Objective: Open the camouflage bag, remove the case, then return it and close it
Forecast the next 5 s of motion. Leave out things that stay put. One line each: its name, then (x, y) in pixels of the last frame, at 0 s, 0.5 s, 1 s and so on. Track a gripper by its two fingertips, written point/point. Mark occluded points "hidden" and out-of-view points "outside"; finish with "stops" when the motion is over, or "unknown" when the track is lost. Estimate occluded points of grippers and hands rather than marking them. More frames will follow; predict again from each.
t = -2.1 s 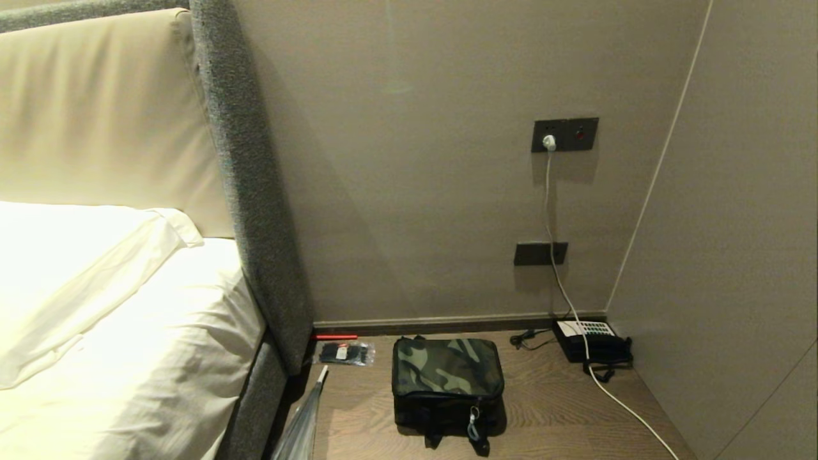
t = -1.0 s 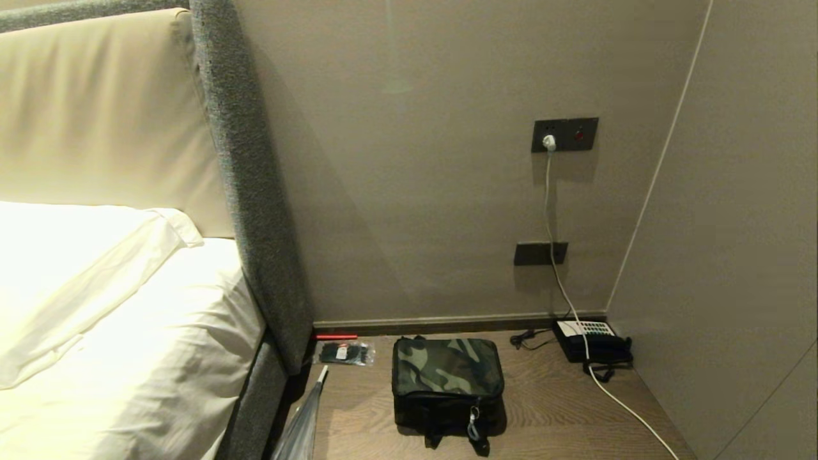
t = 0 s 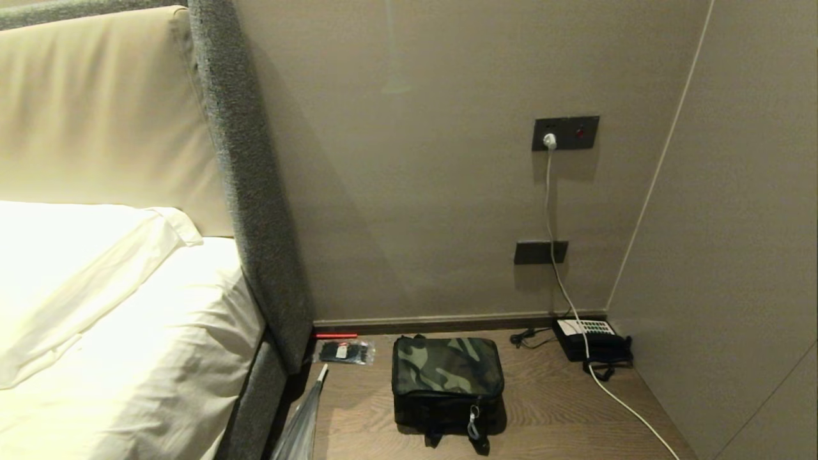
camouflage bag: (447, 385) (443, 384) (437, 380) (432, 373) (428, 361) (428, 342) (427, 324) (427, 306) (428, 288) (429, 269) (429, 252)

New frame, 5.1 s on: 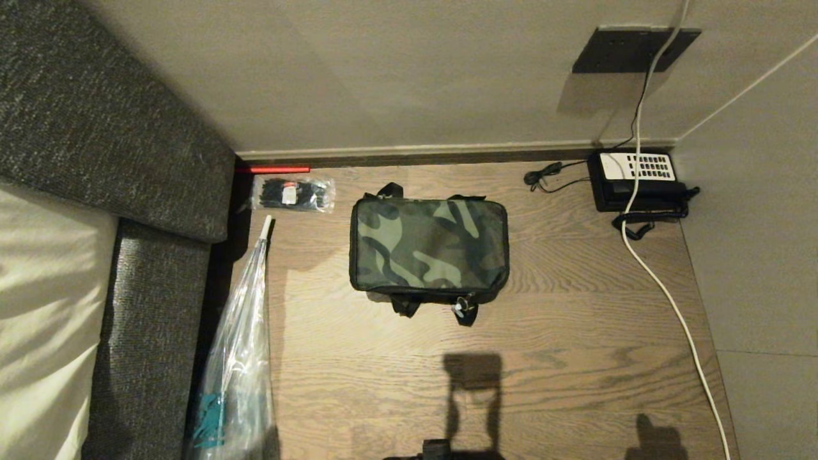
camouflage bag: (429, 249) (429, 240) (429, 232) (444, 236) (462, 241) (465, 247) stops
robot's right gripper: outside outside outside outside outside outside outside outside (718, 336)/(719, 336) (552, 307)/(553, 307) (499, 317)/(520, 312)

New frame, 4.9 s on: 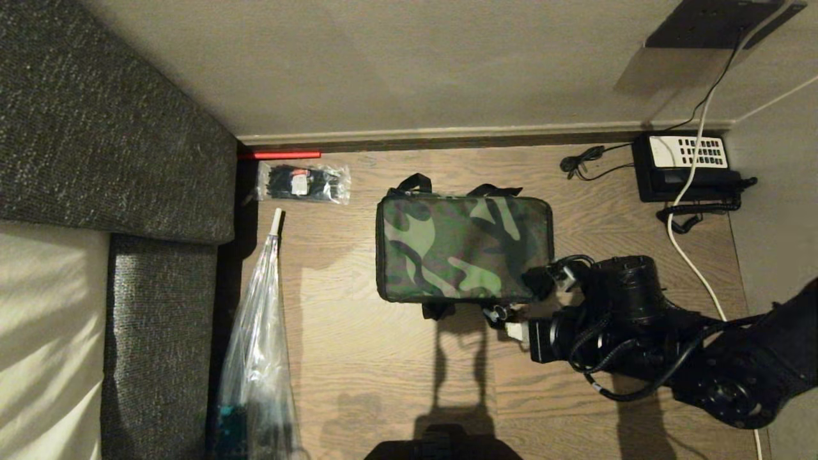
robot's right gripper: (507, 319)/(521, 317) (482, 317)/(515, 309) (470, 308)/(509, 305) (464, 311)/(505, 308) (462, 336)/(507, 333) (459, 315)/(505, 314) (460, 300)/(506, 299) (458, 293)/(504, 294) (448, 300)/(492, 306) (442, 299)/(485, 305) (451, 304)/(496, 302)

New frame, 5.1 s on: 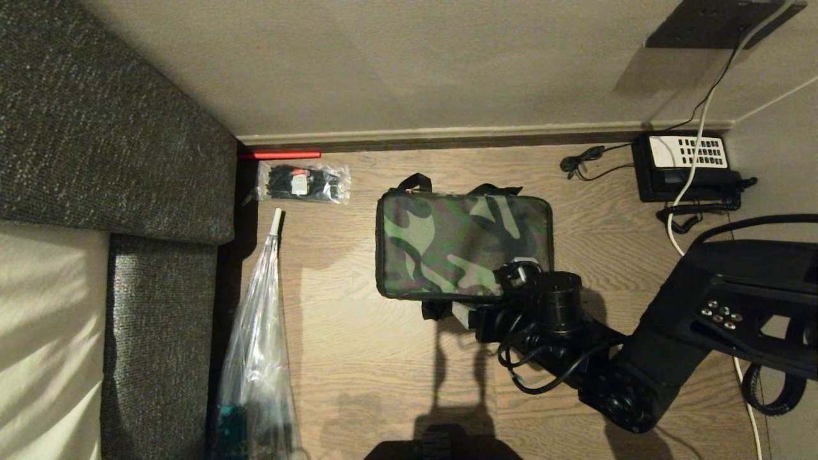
robot's right gripper: (453, 301)/(499, 298) (457, 297)/(500, 294) (475, 298)/(485, 297) (482, 301)/(484, 301) (498, 316)/(499, 316) (526, 312)/(527, 311) (543, 306)/(544, 306) (561, 301)/(562, 301) (581, 299)/(582, 299) (588, 287)/(589, 287) (582, 268)/(583, 268)

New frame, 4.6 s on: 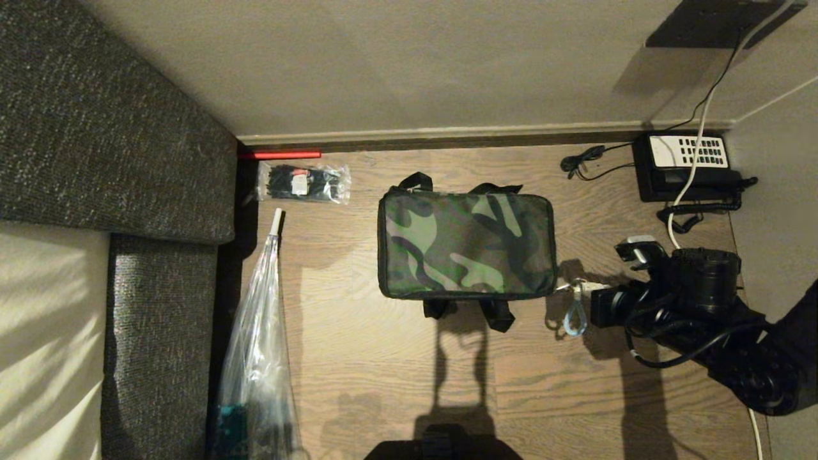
robot's right gripper: (588, 280)/(589, 280) (578, 265)/(579, 265) (569, 255)/(570, 255) (588, 259)/(589, 258) (586, 234)/(587, 233) (585, 226)/(586, 226) (573, 218)/(574, 217) (561, 209)/(562, 209) (559, 196)/(560, 196) (561, 182)/(562, 182) (560, 168)/(561, 168)

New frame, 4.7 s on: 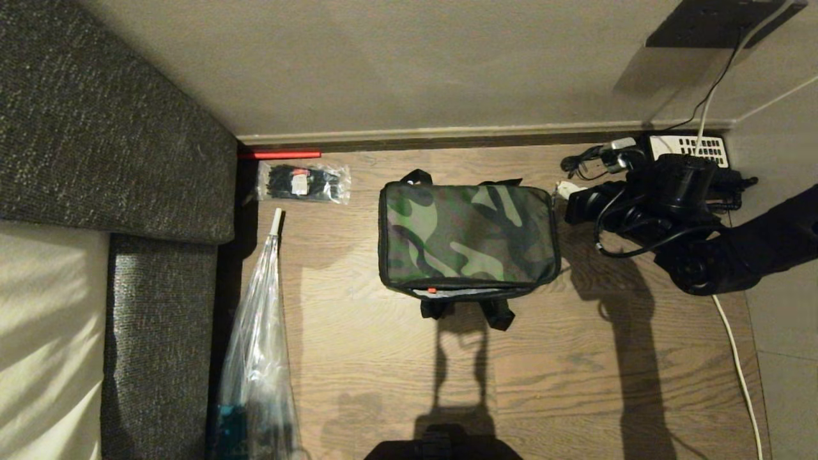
robot's right gripper: (562, 178)/(563, 177) (559, 166)/(560, 166) (552, 179)/(567, 175) (553, 212)/(587, 204) (559, 231)/(600, 225) (522, 254)/(560, 258) (496, 250)/(534, 259) (489, 218)/(522, 237) (511, 208)/(521, 214) (528, 183)/(530, 184) (531, 165)/(543, 172)

